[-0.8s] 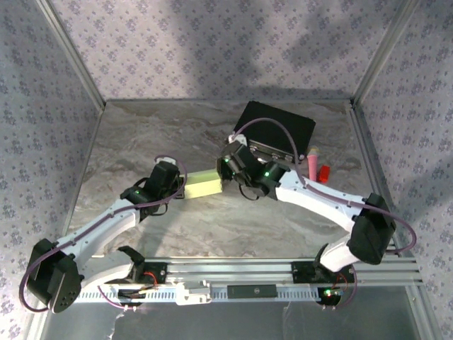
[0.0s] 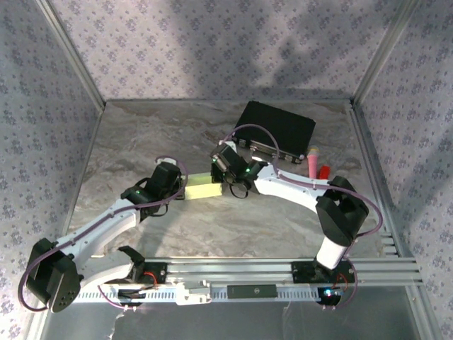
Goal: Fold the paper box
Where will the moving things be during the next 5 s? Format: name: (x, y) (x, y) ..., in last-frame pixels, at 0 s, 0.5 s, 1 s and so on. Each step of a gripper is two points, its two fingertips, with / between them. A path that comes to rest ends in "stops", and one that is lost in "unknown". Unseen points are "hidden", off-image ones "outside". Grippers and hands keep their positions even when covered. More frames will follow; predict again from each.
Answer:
robot's left gripper: (176, 184)/(179, 184) (172, 184)/(179, 183) (167, 180)/(174, 178) (173, 183)/(177, 182) (173, 183)/(175, 182) (174, 182)/(175, 182) (174, 182)/(175, 182) (175, 182)/(176, 182) (178, 196)/(179, 195) (159, 187)/(170, 176) (164, 199)/(169, 174)
robot's right gripper: (216, 171)/(218, 170) (213, 174)/(214, 174) (214, 177)/(215, 177) (213, 177)/(214, 177) (214, 178)/(214, 177) (217, 177)/(221, 176) (215, 177)/(225, 177) (216, 183)/(222, 183) (215, 193)/(221, 193) (229, 177)/(241, 185) (228, 172)/(232, 192)

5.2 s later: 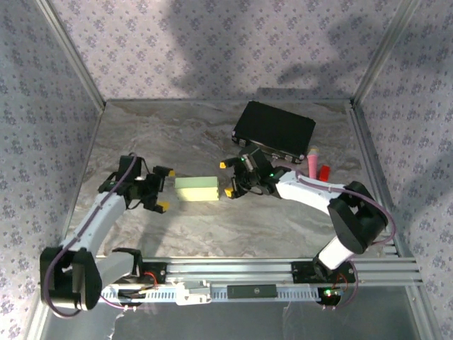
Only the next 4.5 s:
light green paper box: (197, 189) (197, 189) (197, 188) (197, 199) stops
robot's left gripper: (168, 203)/(173, 177) (180, 199)/(184, 177) (183, 194)/(184, 180) (180, 207)/(181, 193) (181, 213)/(183, 191) (175, 180)/(189, 161) (117, 181)/(143, 170) (120, 181)/(145, 175) (122, 169)/(147, 165) (121, 165)/(145, 160)
robot's right gripper: (222, 168)/(226, 189) (215, 174)/(219, 195) (221, 172)/(225, 192) (237, 164)/(245, 182) (239, 168)/(250, 185) (269, 156)/(293, 167) (321, 179)/(348, 189) (314, 178)/(339, 185) (306, 166)/(331, 168) (305, 158)/(330, 160)

